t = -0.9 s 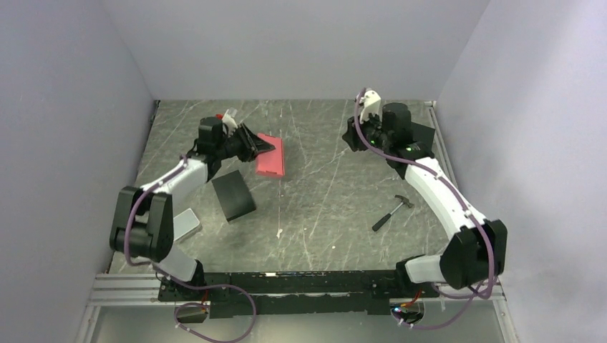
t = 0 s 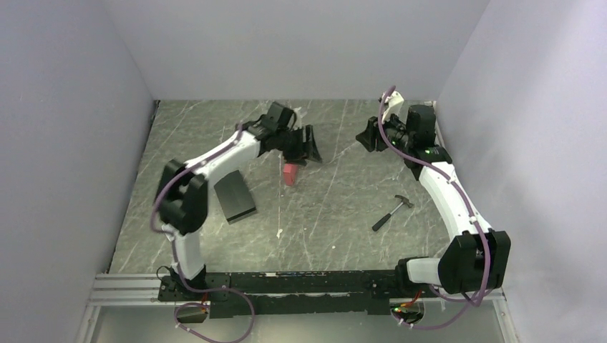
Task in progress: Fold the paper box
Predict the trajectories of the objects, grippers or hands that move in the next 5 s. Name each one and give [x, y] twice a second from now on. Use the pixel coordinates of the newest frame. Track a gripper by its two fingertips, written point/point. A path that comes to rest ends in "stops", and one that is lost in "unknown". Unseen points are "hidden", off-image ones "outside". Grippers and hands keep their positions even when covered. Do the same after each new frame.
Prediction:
red paper box: [292, 164] [292, 164] [305, 168] [308, 170] [308, 171] [308, 171] [309, 172] [306, 170] stops
robot's left gripper: [305, 162]/[320, 159] [265, 151]/[265, 151] [306, 159]/[306, 159] [288, 139]/[293, 139] [261, 164]/[262, 163] [296, 203]/[296, 203] [300, 190]/[300, 190] [292, 184]/[292, 184] [282, 177]/[282, 176] [268, 166]/[270, 165] [231, 154]/[248, 148]
robot's right gripper: [357, 136]/[366, 131] [356, 140]/[365, 135] [359, 140]/[368, 135] [363, 142]/[374, 135] [339, 139]/[342, 136] [322, 152]/[322, 152] [329, 166]/[329, 166] [327, 167]/[327, 166] [336, 163]/[337, 163] [328, 164]/[332, 163] [328, 167]/[332, 166]

